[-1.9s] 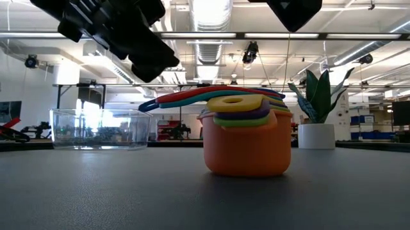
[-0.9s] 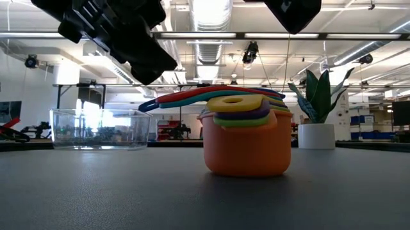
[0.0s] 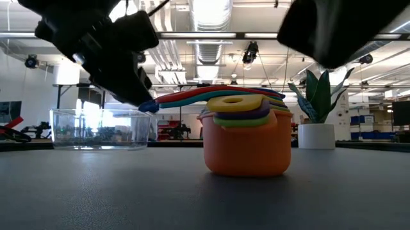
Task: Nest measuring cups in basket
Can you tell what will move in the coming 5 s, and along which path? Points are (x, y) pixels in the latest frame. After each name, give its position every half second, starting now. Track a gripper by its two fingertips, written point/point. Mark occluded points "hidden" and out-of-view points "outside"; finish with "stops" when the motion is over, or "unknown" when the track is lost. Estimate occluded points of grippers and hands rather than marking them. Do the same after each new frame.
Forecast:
stack of colorful measuring cups: (240, 130) (240, 130) (234, 131) (229, 131) stops
robot's left gripper: (157, 111)/(157, 111) (164, 133)/(164, 133) (151, 133)/(151, 133) (143, 127)/(143, 127) (141, 126)/(141, 126) (140, 118)/(140, 118) (140, 97)/(140, 97) (166, 63)/(166, 63) (196, 108)/(196, 108) (197, 125)/(197, 125) (177, 125)/(177, 125)
robot's right gripper: (329, 54)/(329, 54) (306, 147)/(306, 147) (244, 137)/(244, 137) (219, 133)/(219, 133) (213, 131)/(213, 131) (212, 130)/(212, 130) (206, 129)/(206, 129) (205, 130)/(205, 130) (183, 116)/(183, 116) (179, 116)/(179, 116) (182, 118)/(182, 118)

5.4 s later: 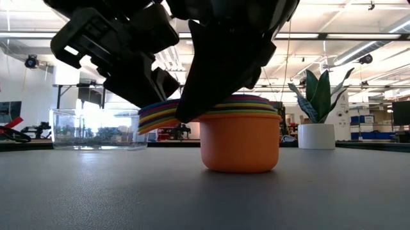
stack of colorful measuring cups: (228, 132) (228, 132) (228, 132) (228, 132) (228, 132) (228, 132) (229, 132) (230, 132) (220, 100) (170, 73) (136, 80)
robot's left gripper: (167, 118)/(167, 118) (162, 105)/(162, 105) (169, 60)/(156, 47) (178, 94)/(162, 75) (184, 117)/(179, 102) (182, 146)/(181, 141) (177, 155)/(173, 155) (175, 155)/(172, 155) (180, 122)/(177, 122) (145, 85)/(142, 84) (113, 86)/(112, 86)
robot's right gripper: (180, 118)/(180, 118) (184, 114)/(184, 114) outside outside outside outside stops

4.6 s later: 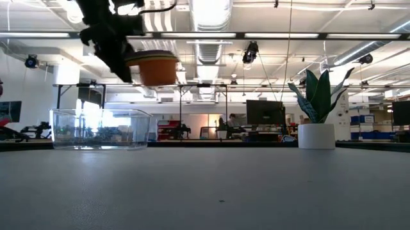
stack of colorful measuring cups: (153, 67) (130, 84) (124, 110) (120, 128) (120, 134) stops
robot's left gripper: (130, 83)/(128, 82) (110, 91)/(109, 92) (104, 115)/(103, 115) (100, 131)/(98, 131) (101, 133)/(100, 133) (97, 115)/(99, 115) (130, 33)/(130, 32) outside outside (83, 6)/(83, 6) (82, 23)/(82, 23)
robot's right gripper: outside outside outside outside outside outside outside outside outside outside (352, 21)/(352, 21)

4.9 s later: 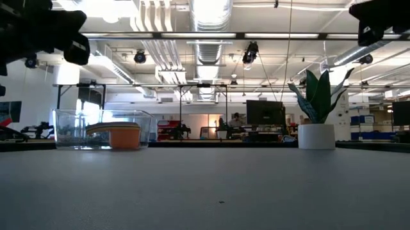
robot's left gripper: (85, 19)/(85, 19) (73, 33)/(73, 33) (68, 37)/(68, 37) (67, 36)/(67, 36) (68, 36)/(68, 36) (67, 34)/(67, 34) (67, 28)/(67, 28) stops
robot's right gripper: (351, 14)/(351, 14) (377, 29)/(377, 29) (391, 37)/(391, 38) (389, 40)/(389, 40) stops

